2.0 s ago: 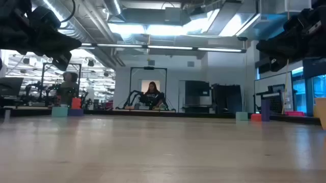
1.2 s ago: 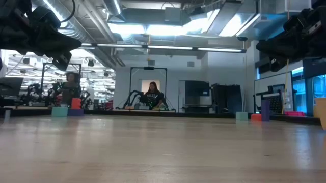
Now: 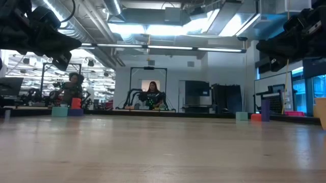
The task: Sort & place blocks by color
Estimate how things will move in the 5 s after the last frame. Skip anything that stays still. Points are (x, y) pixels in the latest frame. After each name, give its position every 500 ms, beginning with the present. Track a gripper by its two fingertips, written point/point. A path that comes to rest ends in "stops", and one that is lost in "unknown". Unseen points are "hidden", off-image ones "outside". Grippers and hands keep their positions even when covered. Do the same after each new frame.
robot's left gripper: (81, 45)/(81, 45) (81, 45)/(81, 45) (81, 45)/(81, 45) (81, 45)/(81, 45) (82, 45)/(82, 45) (94, 14)/(94, 14) outside outside outside outside outside
robot's right gripper: (255, 46)/(254, 47) (255, 46)/(254, 47) (255, 46)/(254, 47) (255, 46)/(254, 47) (255, 46)/(254, 47) (255, 46)/(254, 47) (255, 46)/(254, 47) (255, 46)/(254, 47) (256, 25)/(255, 27) outside (235, 2)/(235, 4)

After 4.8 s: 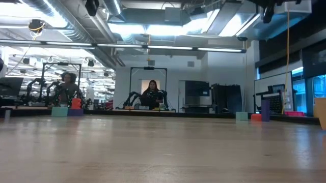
robot's left gripper: outside outside outside outside (115, 7)/outside (105, 34)/(111, 27) (64, 76)/(76, 77) (52, 101)/(65, 102) (56, 106)/(68, 106) (57, 109)/(70, 109) (58, 109)/(66, 109)

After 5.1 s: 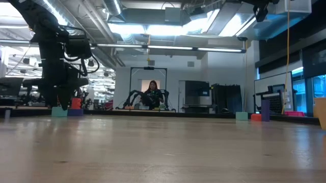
mint green block: (60, 112) (87, 94) (125, 33) hidden hidden hidden hidden hidden hidden hidden hidden
robot's left gripper: (59, 109)/(66, 109) (87, 90)/(93, 88) (130, 24)/(133, 20) outside outside outside outside outside outside stops

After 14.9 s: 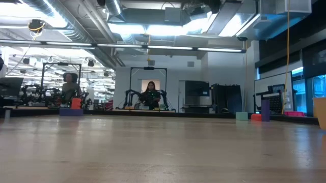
long purple block: (265, 110) (265, 110) (265, 110) (265, 110) (265, 110) (265, 110) (265, 110) (266, 110) (265, 100) (228, 56) hidden
robot's right gripper: outside outside outside (222, 43)/(235, 46) (253, 88)/(269, 87) (255, 103)/(272, 102) (259, 107)/(269, 106) (263, 106)/(266, 106) (262, 91)/(265, 91) (225, 47)/(226, 50) outside

